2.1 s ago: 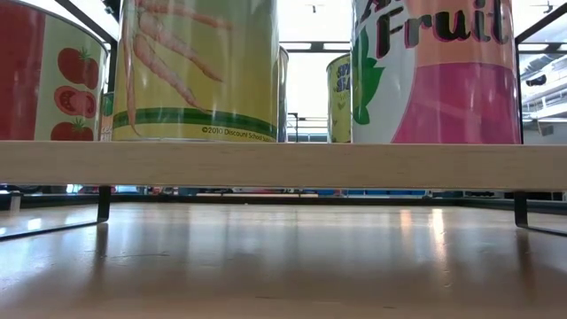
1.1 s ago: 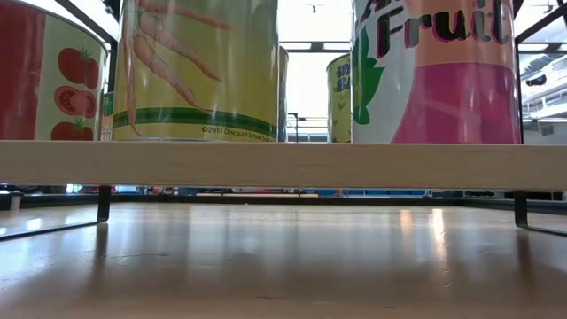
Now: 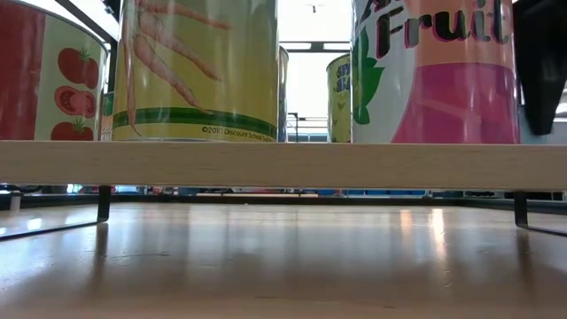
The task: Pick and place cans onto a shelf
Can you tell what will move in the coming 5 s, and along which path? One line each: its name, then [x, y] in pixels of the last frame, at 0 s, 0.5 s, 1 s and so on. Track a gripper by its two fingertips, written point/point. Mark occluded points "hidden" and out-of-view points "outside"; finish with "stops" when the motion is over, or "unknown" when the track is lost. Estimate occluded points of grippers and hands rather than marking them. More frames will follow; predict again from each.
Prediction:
robot's left gripper: [171, 69]/[182, 71] [171, 69]/[182, 71] [171, 69]/[182, 71] [171, 69]/[182, 71] [187, 62]/[205, 51] [213, 16]/outside outside outside outside outside outside
robot's right gripper: [543, 131]/[459, 150] [536, 134]/[447, 151] [507, 71]/[428, 107] outside outside outside/[330, 0] outside/[334, 3] outside outside outside outside

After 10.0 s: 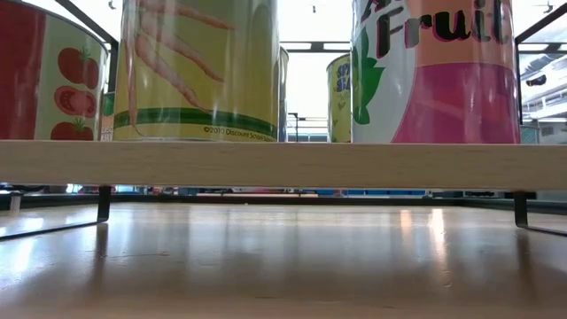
orange pineapple can: hidden hidden hidden hidden hidden hidden hidden hidden [338, 24] [343, 60] hidden
robot's right gripper: outside outside outside outside outside outside outside outside outside [333, 57]/[341, 76] [332, 145]/[339, 154]

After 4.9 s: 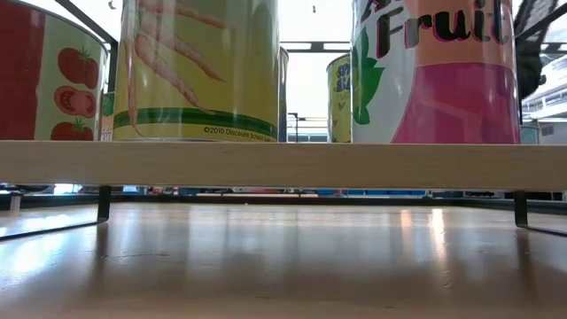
orange pineapple can: hidden [340, 184] [341, 188] [341, 191] [342, 194] [342, 186] hidden [523, 5] [538, 51] [560, 114] [565, 130]
robot's right gripper: [336, 128]/[343, 139] [326, 180]/[334, 185] [328, 189]/[337, 196] [346, 173]/[335, 175] [348, 188]/[321, 188] [348, 202]/[326, 199] [352, 114]/[333, 121] outside/[450, 51] outside/[535, 72] outside outside

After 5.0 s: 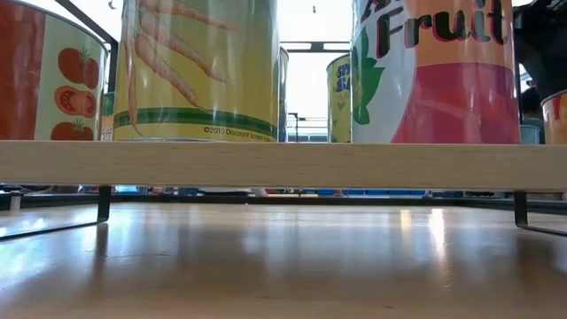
robot's left gripper: outside outside outside outside outside outside outside [226, 8]/[226, 7] [223, 9]/[223, 8] [222, 16]/[222, 15] [218, 26]/[218, 25]
robot's right gripper: outside outside/[507, 40] outside outside outside outside outside outside outside outside outside

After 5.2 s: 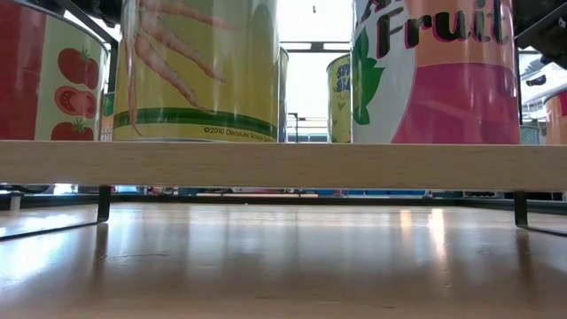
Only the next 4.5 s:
robot's left gripper: [213, 27]/[213, 27] [183, 37]/[183, 37] [156, 35]/[156, 35] [157, 44]/[157, 44] [158, 81]/[158, 80] stops

